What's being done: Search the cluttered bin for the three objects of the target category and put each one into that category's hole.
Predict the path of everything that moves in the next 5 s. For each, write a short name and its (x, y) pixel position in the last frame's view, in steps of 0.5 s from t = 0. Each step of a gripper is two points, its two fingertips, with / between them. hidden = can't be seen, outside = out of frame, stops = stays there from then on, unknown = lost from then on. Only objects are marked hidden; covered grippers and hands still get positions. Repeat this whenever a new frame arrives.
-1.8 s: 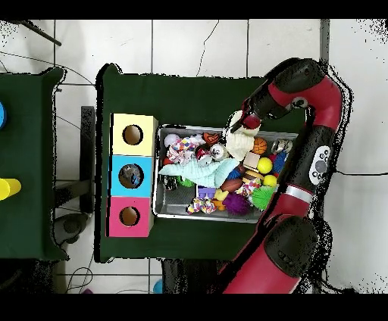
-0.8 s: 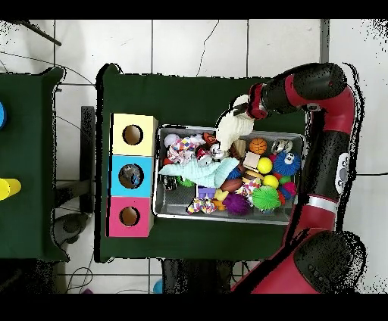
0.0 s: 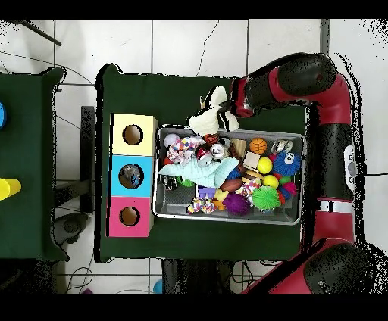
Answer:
cream cloth: (212, 114) (205, 117) (192, 122) (181, 123) (182, 128) (190, 132) (202, 128) (219, 129) (233, 132) (247, 133) (258, 134)
gripper: (219, 106)/(219, 106) (209, 109)/(209, 109) (195, 116)/(195, 116) (181, 114)/(181, 114) (182, 119)/(182, 119) (195, 125)/(195, 125) (209, 117)/(209, 117) (226, 118)/(226, 118) (242, 122)/(242, 122) (258, 124)/(258, 124) (270, 126)/(270, 126)

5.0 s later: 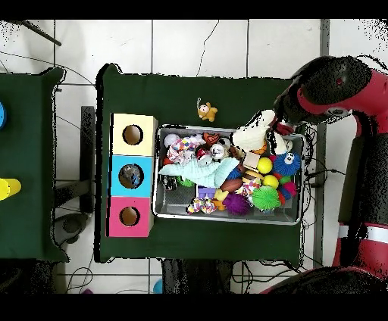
cream cloth: (259, 134) (262, 135) (264, 134) (259, 133) (247, 129) (237, 126) (233, 123) (233, 122) (236, 124) (245, 134) (260, 140)
gripper: (270, 126)/(270, 126) (273, 128)/(273, 128) (276, 127)/(276, 127) (272, 125)/(272, 125) (261, 121)/(261, 121) (248, 116)/(248, 116) (243, 112)/(243, 112) (243, 112)/(243, 112) (243, 113)/(243, 113) (252, 123)/(252, 123) (268, 131)/(268, 131)

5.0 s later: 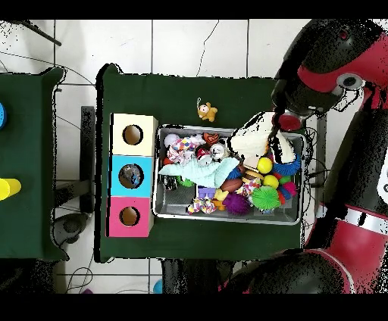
cream cloth: (262, 141) (263, 138) (257, 133) (256, 128) (261, 126) (262, 124) (264, 125) (259, 119) stops
gripper: (273, 132)/(273, 132) (277, 130)/(277, 130) (269, 126)/(269, 126) (268, 118)/(268, 118) (274, 117)/(274, 117) (276, 115)/(276, 115) (278, 115)/(278, 115) (274, 119)/(278, 111) (271, 118)/(273, 109) (247, 110)/(248, 100) (233, 107)/(232, 97)

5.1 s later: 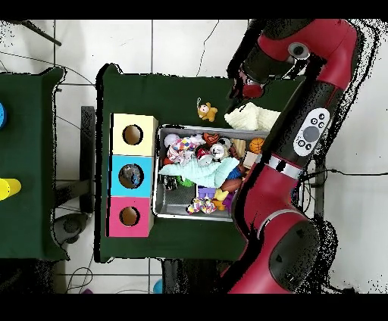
gripper: (230, 108)/(229, 98) (229, 98)/(228, 85) (231, 75)/(235, 61) (218, 73)/(224, 60) (208, 89)/(214, 76) (202, 111)/(212, 101) (208, 132)/(220, 125) (222, 142)/(235, 136) (215, 150)/(228, 144) (210, 157)/(221, 151) (209, 154)/(220, 148)

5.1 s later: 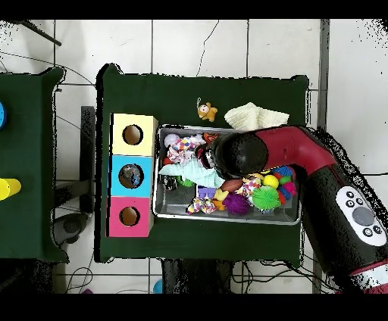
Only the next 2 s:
gripper: (209, 156)/(220, 150) (210, 140)/(221, 134) (204, 133)/(216, 127) (193, 134)/(204, 127) (173, 137)/(184, 129)

